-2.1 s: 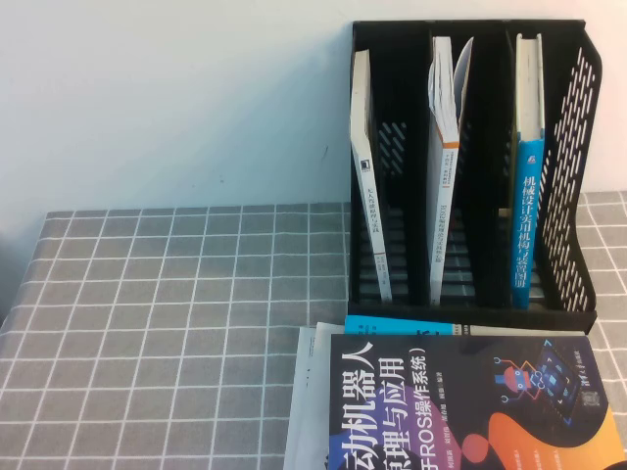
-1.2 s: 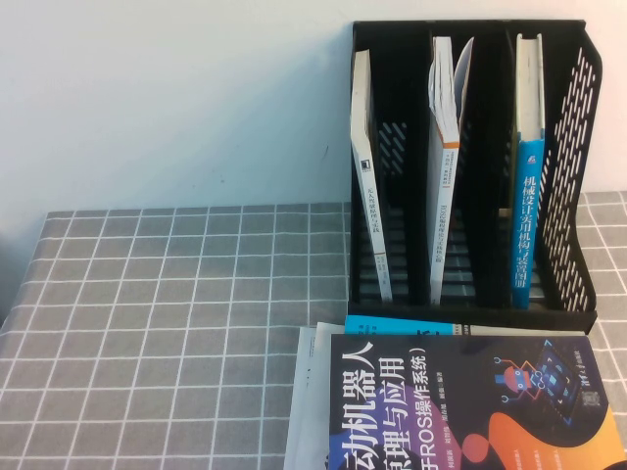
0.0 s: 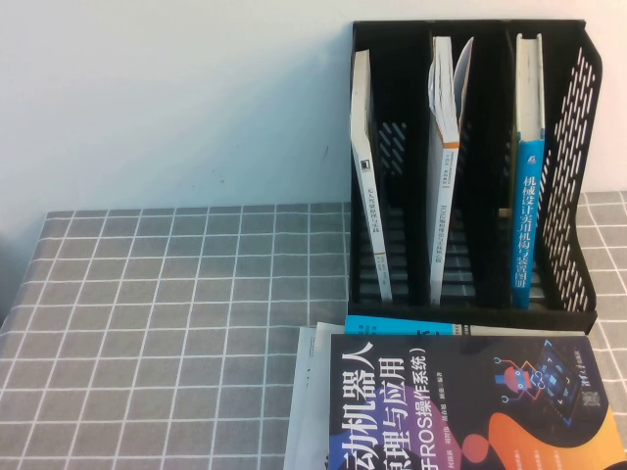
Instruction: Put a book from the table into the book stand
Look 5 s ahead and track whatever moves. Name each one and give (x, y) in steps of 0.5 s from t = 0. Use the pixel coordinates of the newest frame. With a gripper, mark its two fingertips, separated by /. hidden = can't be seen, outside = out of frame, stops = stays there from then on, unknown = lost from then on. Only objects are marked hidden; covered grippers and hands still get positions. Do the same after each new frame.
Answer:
dark purple and orange robotics book: (470, 437) (470, 437) (470, 437) (470, 437) (470, 437) (469, 436) (456, 434) (415, 434) (409, 446) (405, 446) (404, 446)
left gripper: outside outside outside outside outside (244, 369)/(238, 377) (253, 362)/(246, 370) (247, 330)/(240, 338) (226, 310)/(219, 319) (242, 372)/(215, 395) (268, 406)/(236, 434)
right gripper: outside outside outside outside outside outside (591, 391)/(596, 405) (550, 387)/(556, 403) (553, 423)/(557, 438) (552, 440)/(557, 456) (550, 443)/(555, 459)

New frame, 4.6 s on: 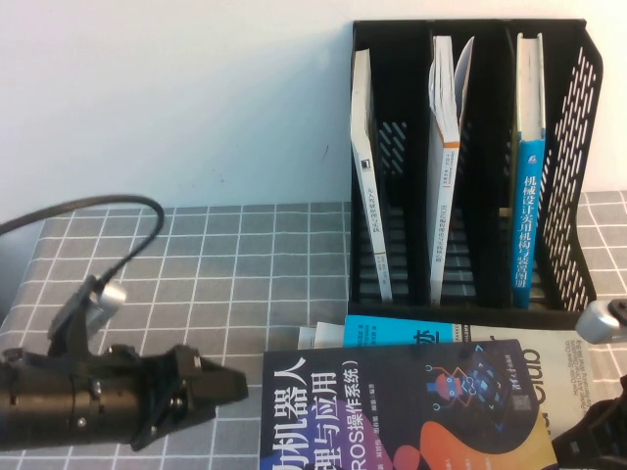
dark purple and orange robotics book: (405, 446) (403, 446) (403, 446) (396, 446) (381, 445) (370, 445) stops
left gripper: (245, 385)/(215, 410) (274, 411)/(241, 440) (290, 431)/(257, 460) (288, 435)/(257, 463) (267, 418)/(243, 454) (236, 401)/(221, 447) (238, 411)/(223, 456) (241, 410)/(226, 456) (241, 410)/(227, 454) (256, 407)/(238, 449) (275, 412)/(256, 442)
right gripper: (552, 444)/(556, 459) (550, 442)/(555, 459) (548, 441)/(553, 458) (541, 441)/(546, 458) (527, 442)/(531, 459) (515, 442)/(519, 459) stops

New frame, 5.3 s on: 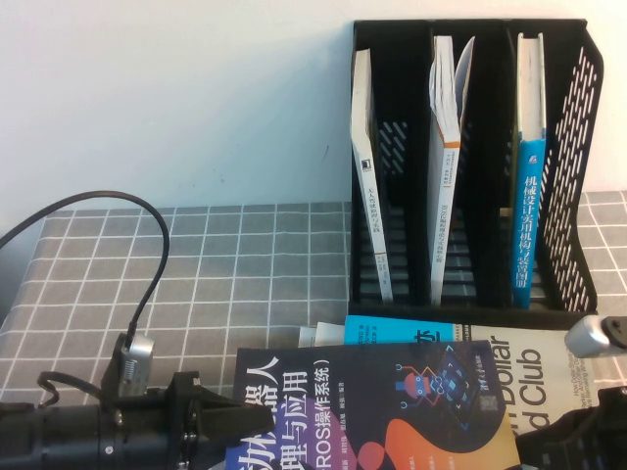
dark purple and orange robotics book: (371, 445) (357, 400) (331, 301) (310, 177) (277, 59) (262, 14) (279, 38) (304, 74) (319, 98) (320, 104) (337, 129)
gray-white book with orange stripe: (445, 168) (445, 168) (445, 168) (445, 168) (445, 168) (445, 168) (456, 169) (469, 170) (477, 170) stops
thin white book with black logo: (370, 172) (370, 172) (370, 172) (370, 172) (370, 172) (370, 172) (367, 173) (363, 175) (360, 175) (359, 175) (354, 177)
left gripper: (273, 418)/(260, 431) (268, 359)/(255, 372) (254, 242)/(241, 255) (234, 99)/(220, 113) (185, 14)/(172, 17) (178, 0)/(167, 0) (207, 1)/(196, 4) (242, 2)/(230, 9) (263, 6)/(252, 14) (264, 12)/(254, 20) (306, 43)/(294, 50)
right gripper: (516, 440)/(520, 457) (546, 397)/(561, 433) (580, 347)/(604, 404) (594, 332)/(613, 391) (589, 338)/(612, 399) (579, 350)/(608, 413) (575, 356)/(607, 420) (572, 361)/(606, 424) (567, 369)/(605, 431) (559, 381)/(604, 442) (556, 379)/(603, 439)

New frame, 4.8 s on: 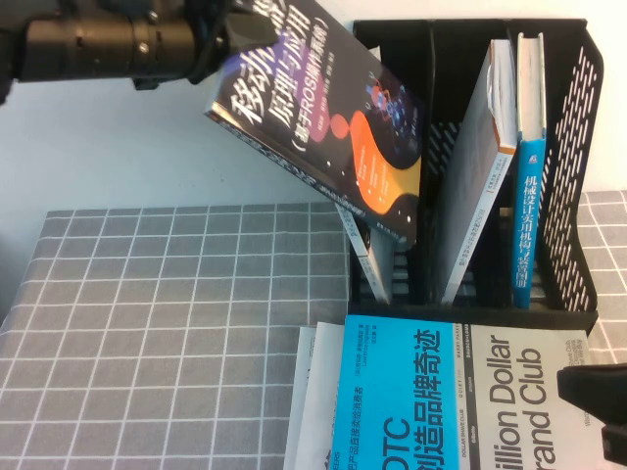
dark purple and orange robotics book: (327, 118) (351, 145) (360, 153) (370, 162) (379, 170) stops
left gripper: (276, 31)/(265, 38) (350, 61)/(337, 67) (290, 40)/(277, 65) (231, 20)/(217, 63) (171, 0)/(157, 61) (200, 74)/(193, 142) (230, 149)/(230, 224) (265, 213)/(267, 304) (326, 233)/(307, 382) (284, 249)/(267, 421) (87, 258)/(107, 403)
right gripper: (557, 382)/(603, 443) (555, 374)/(602, 433) (567, 373)/(611, 432) (579, 371)/(619, 431) (592, 370)/(625, 431) outside outside outside outside outside outside

